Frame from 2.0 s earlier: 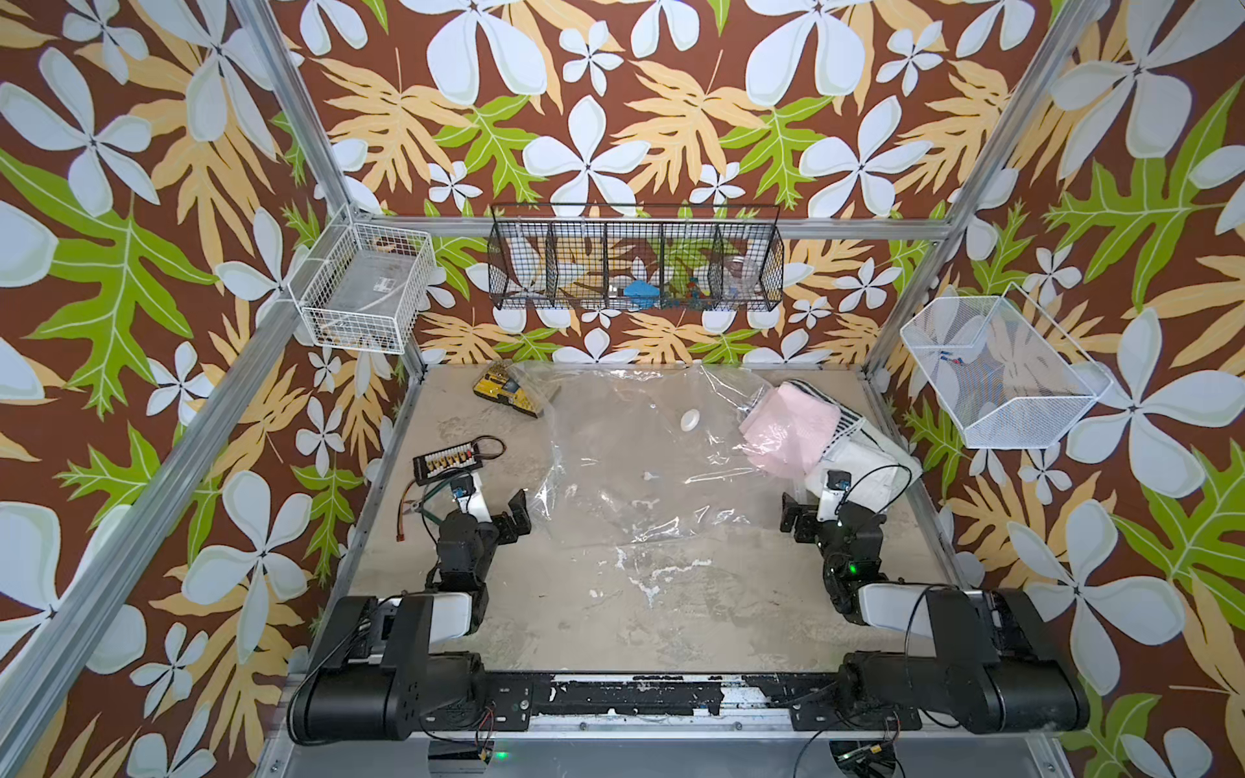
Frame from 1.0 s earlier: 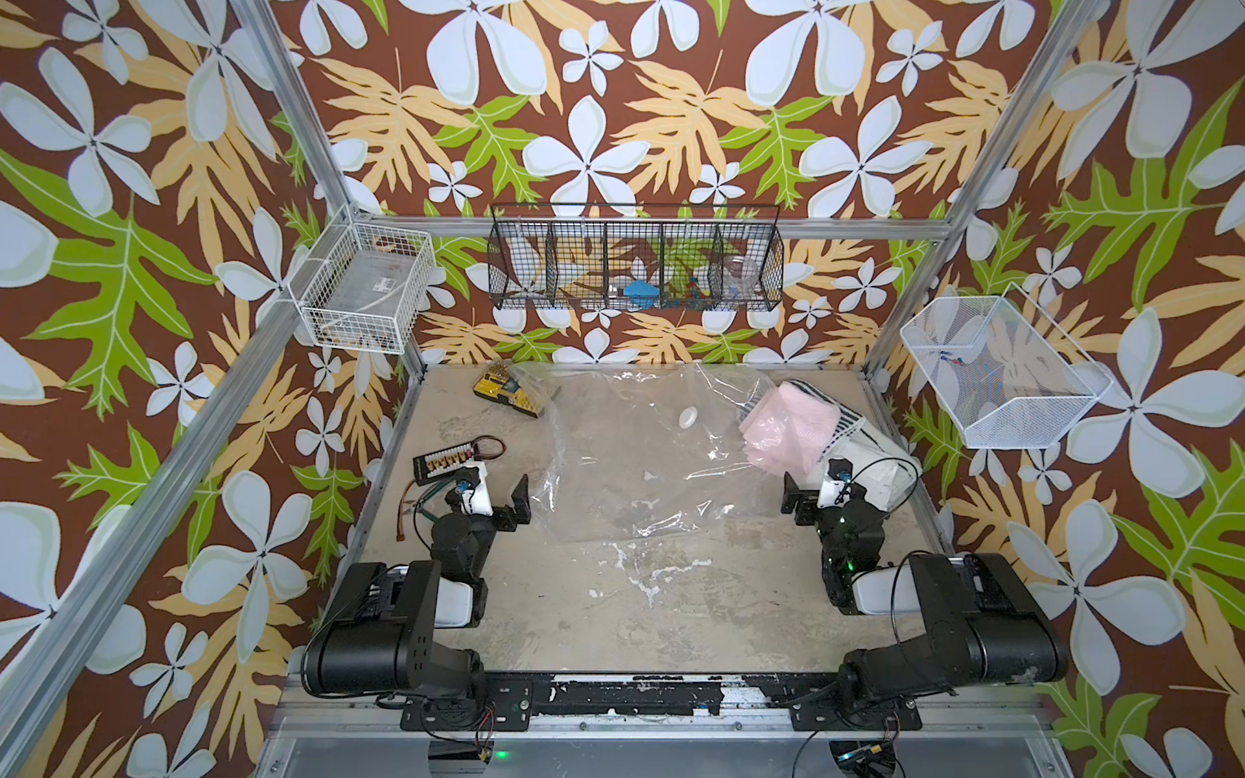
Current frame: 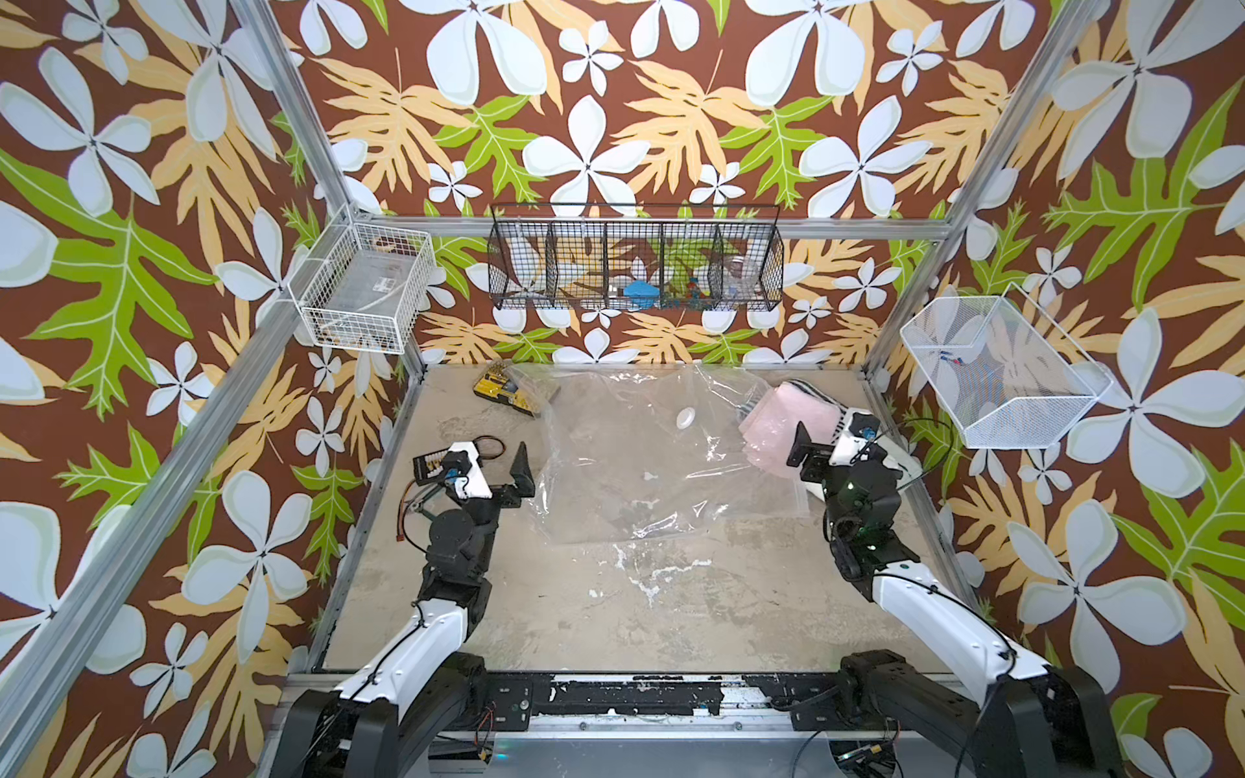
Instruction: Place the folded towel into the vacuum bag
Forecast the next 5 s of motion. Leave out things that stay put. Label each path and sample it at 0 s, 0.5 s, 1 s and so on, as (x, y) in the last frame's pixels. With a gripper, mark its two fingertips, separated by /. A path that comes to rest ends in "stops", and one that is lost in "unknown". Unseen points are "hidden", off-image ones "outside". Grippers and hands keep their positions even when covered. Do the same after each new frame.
clear plastic vacuum bag: (656, 453) (656, 453) (656, 453) (656, 453) (642, 451) (619, 471) (615, 476) (615, 478) (624, 480) stops
robot's left gripper: (470, 446)/(521, 444) (474, 416)/(521, 406) (506, 440)/(544, 428) (498, 522)/(535, 500) (509, 489)/(518, 480) (462, 452)/(479, 437) (537, 476)/(563, 465) (578, 544)/(604, 534) (568, 533)/(595, 520) (541, 505)/(574, 492) (541, 532)/(572, 517)
robot's right gripper: (801, 424)/(854, 431) (788, 417)/(825, 431) (756, 470)/(798, 480) (784, 480)/(826, 498) (766, 527)/(766, 527) (734, 547)/(764, 555) (758, 488)/(795, 507) (730, 476)/(733, 476) (752, 535)/(756, 537) (774, 501)/(806, 511) (731, 539)/(752, 540)

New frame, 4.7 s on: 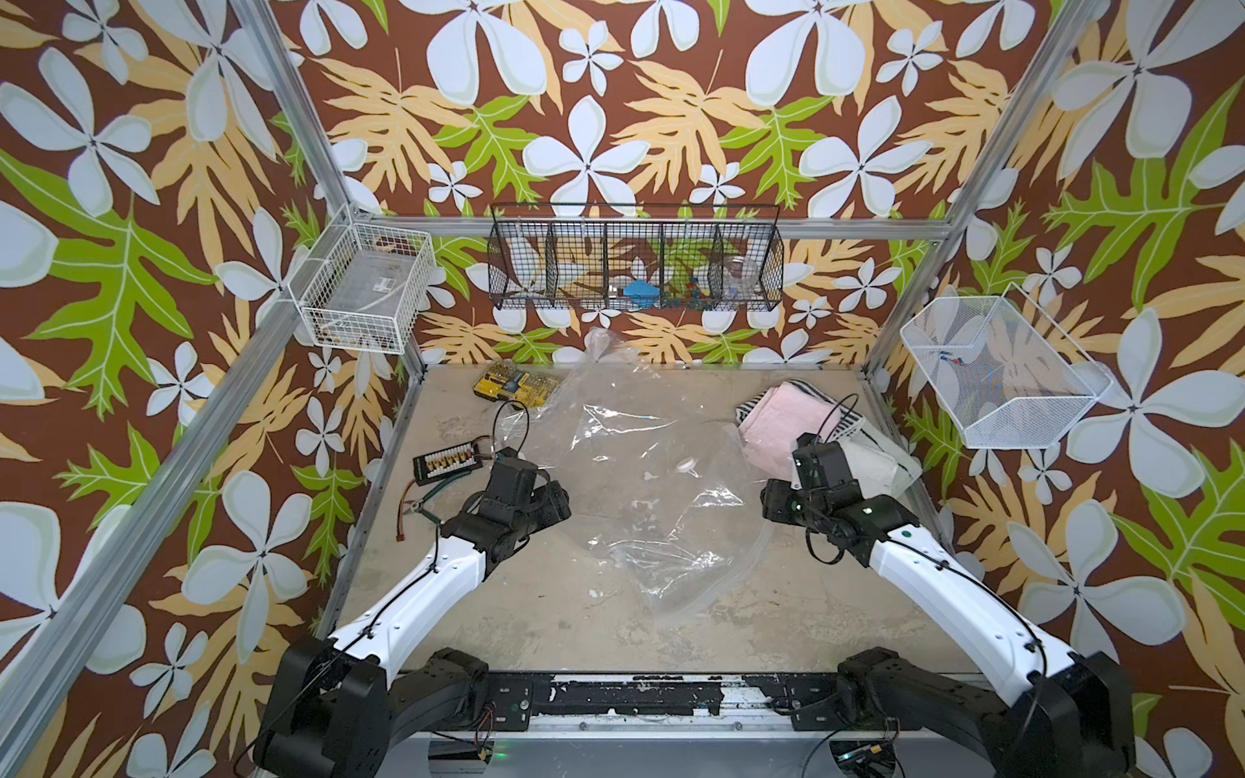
clear plastic vacuum bag: (634, 478) (624, 486) (615, 493) (605, 500) (600, 507) (596, 513) (591, 518) (588, 523) (583, 525) (576, 522) (570, 517)
robot's left gripper: (534, 510)/(567, 496) (547, 511)/(577, 496) (564, 491)/(595, 482) (558, 531)/(587, 520) (588, 474)/(617, 466) (654, 473)/(672, 469) (661, 457)/(673, 454) (653, 449)/(666, 445) (642, 451)/(658, 448) (638, 438)/(657, 436) (614, 451)/(636, 449)
robot's right gripper: (762, 495)/(789, 500) (702, 569)/(722, 568) (663, 514)/(686, 515) (727, 523)/(756, 529) (694, 559)/(719, 562) (690, 599)/(713, 603) (668, 594)/(682, 594) (697, 611)/(697, 611) (701, 611)/(702, 611) (705, 562)/(706, 562) (703, 558)/(703, 558)

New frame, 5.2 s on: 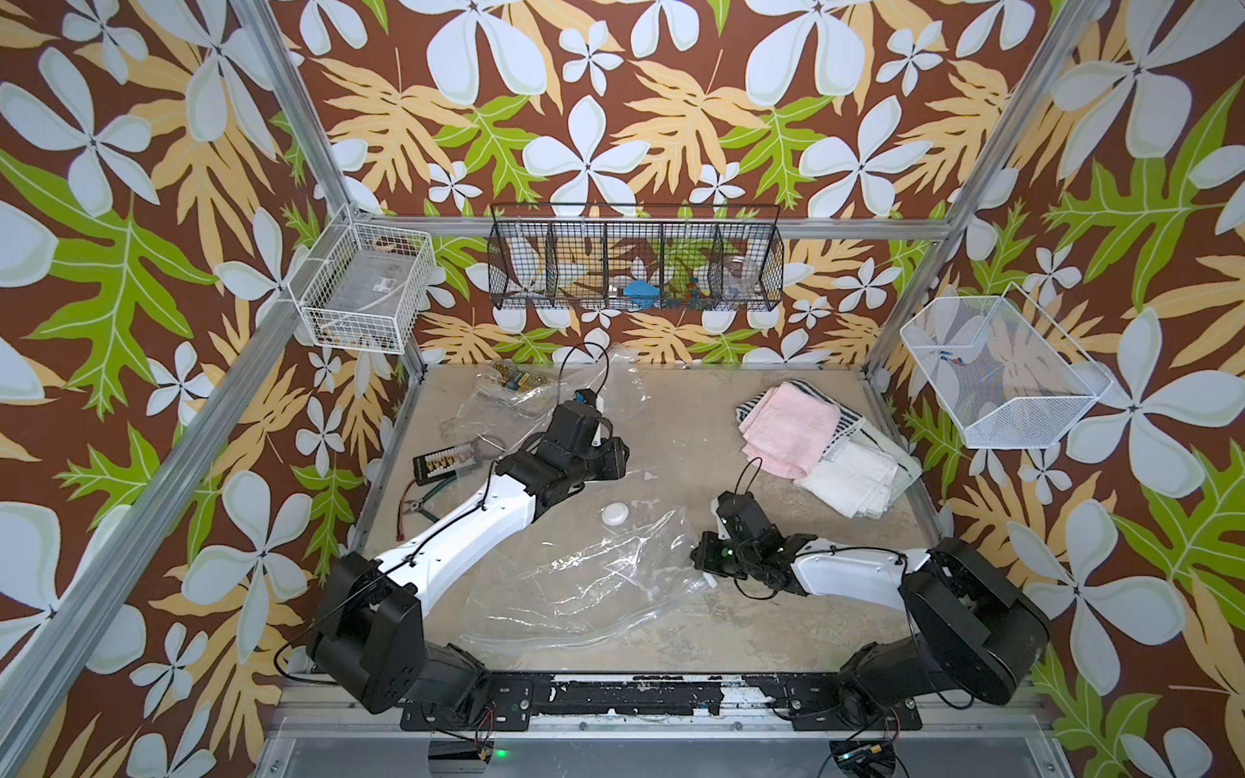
clear plastic vacuum bag: (568, 515) (568, 515) (570, 515) (592, 511) (603, 495) (596, 465) stops
folded pink towel: (790, 430) (790, 430) (790, 430) (790, 430) (791, 429) (793, 426) (790, 428) (786, 430) (784, 430) (755, 426) (750, 466)
green and white striped towel: (794, 428) (794, 428) (794, 428) (794, 428) (794, 428) (794, 428) (794, 428) (794, 428) (794, 428) (789, 433) (771, 442)
robot's left gripper: (605, 454)/(627, 452) (559, 464)/(586, 459) (541, 479)/(566, 470) (543, 478)/(568, 469) (554, 459)/(579, 453) (579, 464)/(604, 459) (619, 460)/(644, 459) (626, 469)/(651, 469) stops
robot's right gripper: (692, 556)/(693, 556) (694, 550)/(709, 553) (662, 494)/(692, 497) (656, 489)/(660, 490) (719, 474)/(719, 474) (667, 432)/(683, 437) (779, 444)/(812, 458) (805, 442)/(831, 456) (798, 453)/(806, 458) (767, 426)/(770, 428) (772, 495)/(787, 504)

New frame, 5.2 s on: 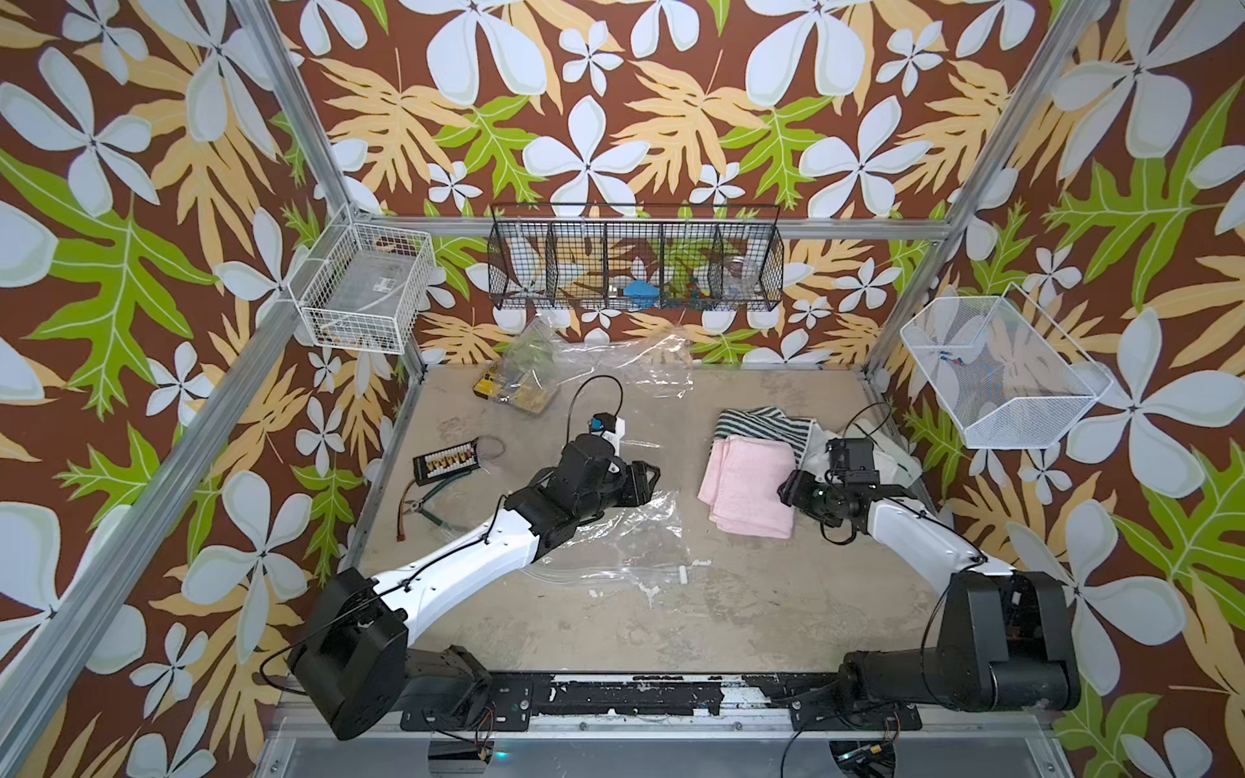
folded pink towel: (749, 484) (745, 484) (741, 527) (749, 543) (754, 556) (762, 572) (763, 574) (763, 574) (763, 573) hidden hidden
robot's left gripper: (634, 473)/(659, 472) (637, 478)/(661, 477) (636, 473)/(661, 472) (636, 477)/(661, 477) (632, 487)/(657, 486) (651, 494)/(676, 496) (717, 547)/(742, 554) (732, 559)/(753, 565) (735, 564)/(753, 569) (714, 568)/(732, 574) (671, 533)/(692, 540)
robot's right gripper: (779, 491)/(804, 504) (761, 514)/(769, 517) (763, 557)/(766, 558) (744, 538)/(777, 543) (709, 545)/(732, 546) (719, 559)/(751, 561) (780, 541)/(821, 560) (779, 561)/(807, 576) (750, 551)/(756, 553) (742, 556)/(752, 558) (708, 559)/(749, 558)

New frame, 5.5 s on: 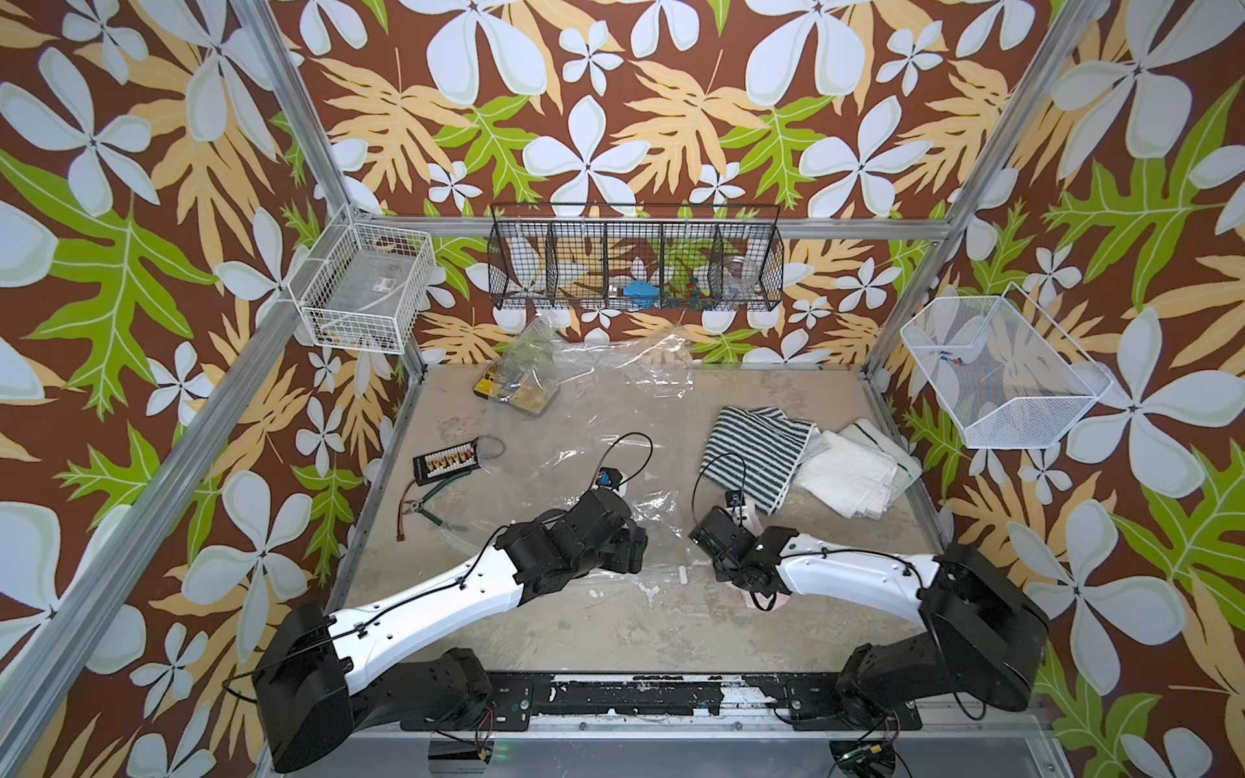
folded pink towel: hidden (692, 565) (659, 537) (703, 539) (723, 539) (724, 536) (726, 535) (731, 533) (723, 536) (674, 576) (667, 570)
robot's left gripper: (606, 533)/(646, 542) (575, 576)/(618, 575) (596, 583)/(637, 575) (611, 534)/(654, 540) (624, 559)/(661, 588) (625, 548)/(650, 575) (618, 550)/(632, 569) (631, 529)/(632, 530) (631, 513)/(631, 513) (651, 497)/(652, 497) (674, 499)/(675, 500)
robot's right gripper: (734, 552)/(744, 551) (684, 573)/(692, 570) (643, 533)/(651, 531) (700, 535)/(707, 532) (714, 537)/(721, 534) (716, 534)/(722, 531) (716, 535)/(722, 531) (716, 522)/(723, 519) (721, 540)/(729, 537) (650, 566)/(657, 562) (656, 553)/(663, 551)

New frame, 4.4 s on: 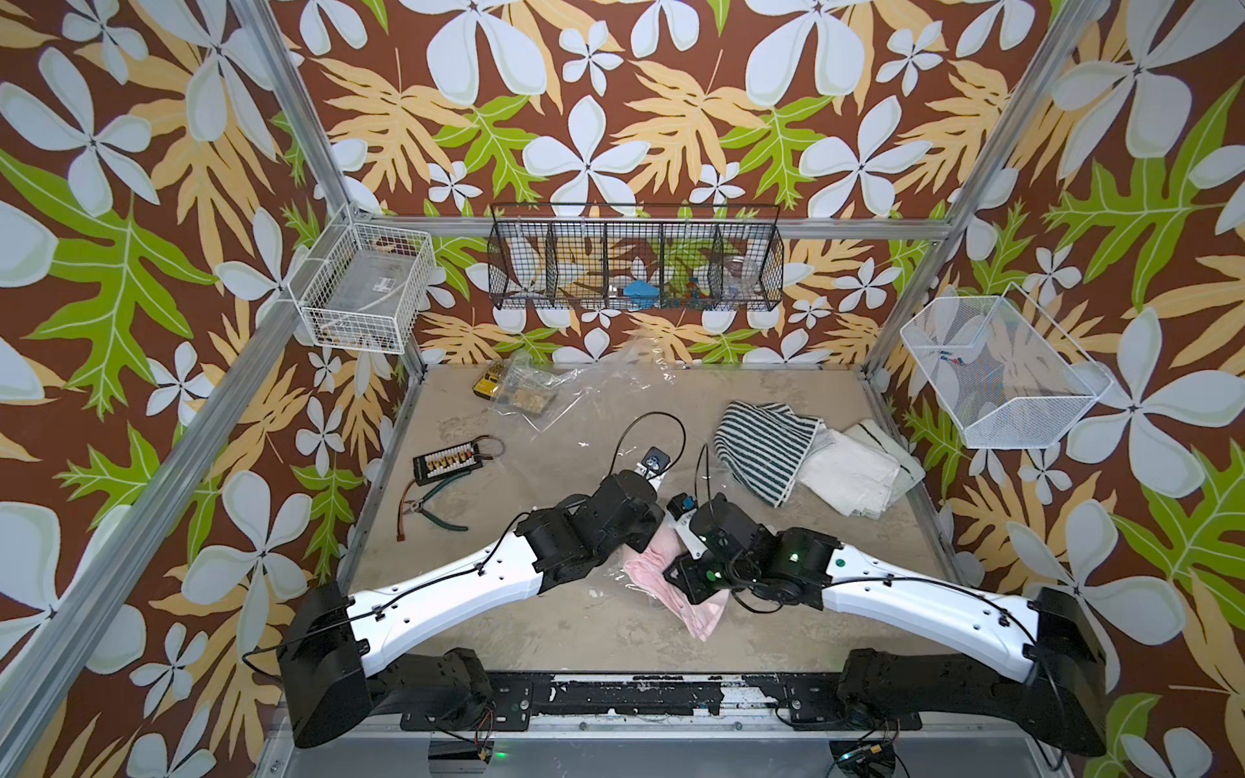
clear plastic vacuum bag: (615, 471) (603, 474) (598, 476) (593, 480) (600, 484) (613, 490) (626, 496) stops
folded pink towel: (675, 578) (669, 571) (664, 567) (663, 566) (669, 561) (677, 553) (685, 545) (688, 540) (693, 539) stops
robot's left gripper: (647, 498)/(648, 498) (670, 497)/(671, 498) (685, 511)/(686, 511) (678, 519)/(678, 519) (684, 519)/(684, 520) (752, 519)/(752, 519) (699, 514)/(723, 539) (527, 509)/(569, 495) (500, 553)/(534, 527) (538, 499)/(569, 483) (477, 487)/(514, 465)
robot's right gripper: (665, 576)/(672, 572) (657, 555)/(664, 554) (648, 542)/(654, 541) (634, 547)/(660, 541) (684, 565)/(713, 562) (723, 568)/(730, 570) (725, 560)/(731, 562) (730, 555)/(735, 557) (735, 556)/(740, 558) stops

